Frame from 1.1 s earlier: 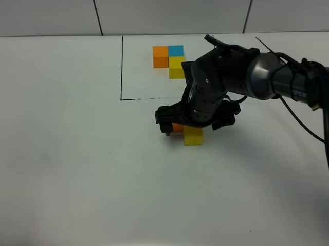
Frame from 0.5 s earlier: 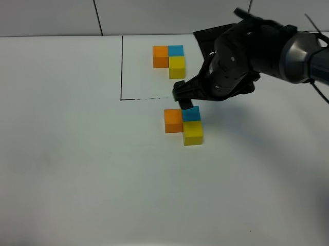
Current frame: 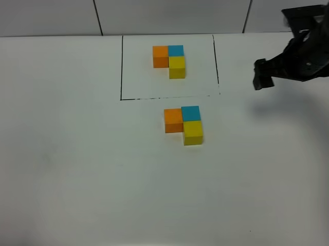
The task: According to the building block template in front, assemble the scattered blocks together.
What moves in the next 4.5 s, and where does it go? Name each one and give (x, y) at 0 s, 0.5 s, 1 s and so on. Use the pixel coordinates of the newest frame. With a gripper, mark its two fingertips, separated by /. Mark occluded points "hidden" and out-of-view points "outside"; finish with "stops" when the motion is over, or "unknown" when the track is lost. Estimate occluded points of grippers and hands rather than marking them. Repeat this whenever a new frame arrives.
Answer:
black robot gripper: (260, 89)/(308, 81) (321, 87)/(328, 85) outside outside outside outside outside outside outside outside

